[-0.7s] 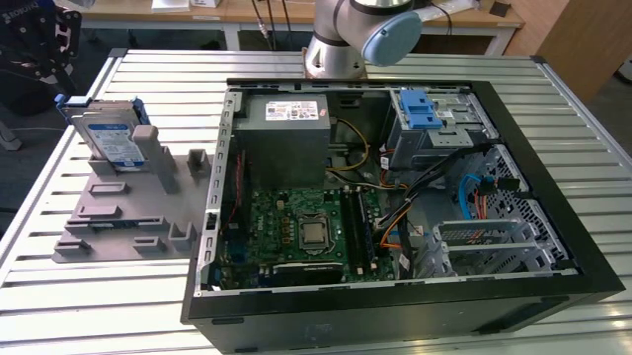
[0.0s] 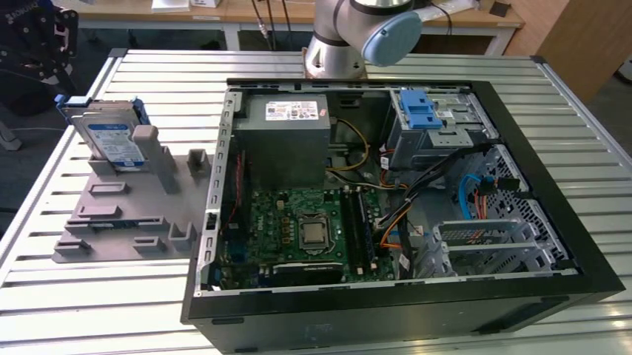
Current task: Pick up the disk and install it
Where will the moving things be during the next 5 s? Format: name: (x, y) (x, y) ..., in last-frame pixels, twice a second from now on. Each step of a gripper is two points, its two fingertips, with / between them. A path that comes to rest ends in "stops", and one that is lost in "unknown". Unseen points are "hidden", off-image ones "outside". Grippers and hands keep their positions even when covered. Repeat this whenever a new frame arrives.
gripper: (72, 95)/(72, 95) (72, 96)/(72, 97) (79, 92)/(71, 101) (84, 90)/(70, 106) (86, 92)/(73, 111) (86, 96)/(73, 115) (88, 97)/(76, 116) (89, 101)/(79, 120) (90, 105)/(81, 124) (92, 108)/(83, 127) (93, 110)/(84, 129)

